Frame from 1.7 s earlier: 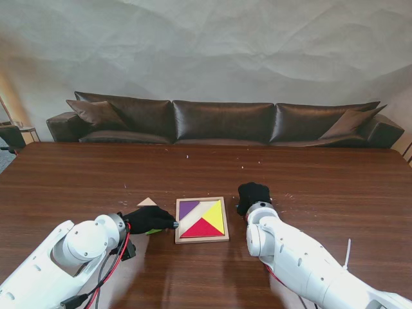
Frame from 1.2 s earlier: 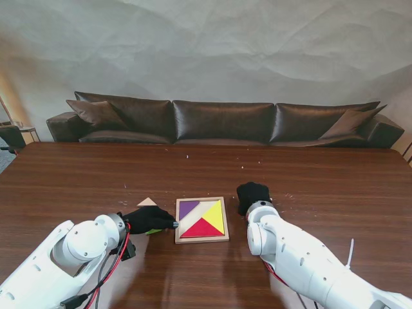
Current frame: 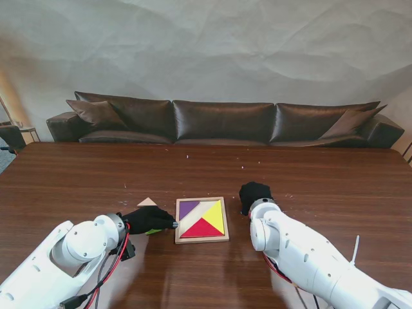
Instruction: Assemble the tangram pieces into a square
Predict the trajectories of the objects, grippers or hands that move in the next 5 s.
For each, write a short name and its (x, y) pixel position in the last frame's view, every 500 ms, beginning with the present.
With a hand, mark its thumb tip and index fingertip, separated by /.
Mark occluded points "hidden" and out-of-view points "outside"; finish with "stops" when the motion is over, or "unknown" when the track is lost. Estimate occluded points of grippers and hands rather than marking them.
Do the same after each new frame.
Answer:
right hand: (244, 214)/(243, 200) (244, 216)/(242, 202) (243, 218)/(241, 204) (232, 214)/(229, 198) (214, 208)/(212, 194) (204, 206)/(203, 193) (202, 206)/(201, 193) (201, 207)/(201, 194) (201, 209)/(200, 196) (203, 210)/(202, 197) (204, 211)/(203, 198)

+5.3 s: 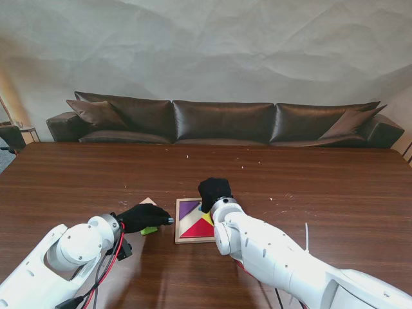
right hand: (205, 212)/(203, 198) (206, 216)/(203, 200) (206, 217)/(202, 200) (205, 219)/(199, 204) (203, 222)/(195, 211) (202, 223)/(193, 213) (203, 224)/(195, 212) (204, 224)/(197, 210) (205, 223)/(200, 207) (207, 220)/(202, 203) (208, 216)/(203, 201)

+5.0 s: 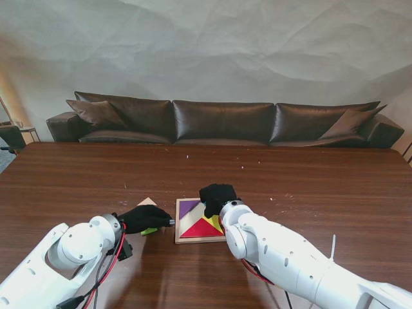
left hand: (174, 222)/(171, 217) (174, 221)/(171, 216) (174, 220)/(171, 215) (168, 216)/(165, 210) (151, 222)/(147, 207) (150, 225)/(146, 209) (150, 228)/(146, 211) (149, 230)/(145, 213) (151, 233)/(147, 215) (152, 234)/(149, 215) (153, 236)/(150, 216)
right hand: (208, 216)/(203, 201) (204, 208)/(203, 196) (212, 211)/(213, 200) (217, 209)/(218, 198) (220, 207)/(221, 196) stops

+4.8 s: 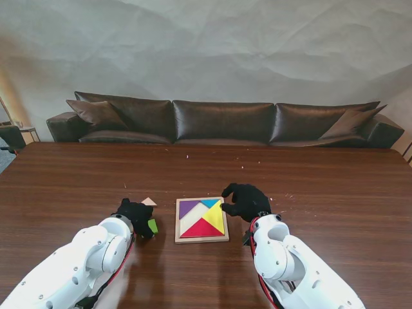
green square piece: (149, 227) (149, 227) (150, 227) (149, 225) (154, 221) (169, 214) (183, 215) (190, 217) stops
left hand: (153, 236)/(150, 216) (154, 236)/(151, 216) (154, 235)/(151, 215) (154, 232)/(152, 215) (157, 226)/(155, 211) (173, 219)/(169, 204) (188, 219)/(183, 205) (194, 221)/(190, 206) (195, 221)/(192, 206) (196, 220)/(192, 206) (196, 218)/(192, 205)

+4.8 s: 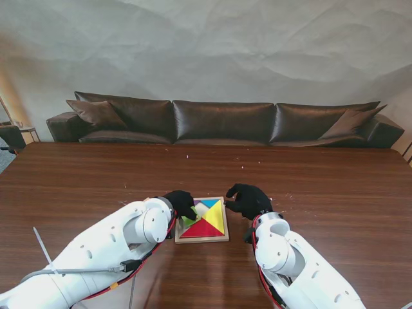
left hand: (196, 218)/(192, 205) (196, 218)/(192, 205) (196, 217)/(191, 205) (198, 214)/(193, 203) (201, 212)/(194, 202) (199, 212)/(192, 201) (195, 211)/(188, 201) (188, 212)/(181, 205) (186, 219)/(179, 211) (187, 220)/(180, 213) (187, 222)/(181, 215)

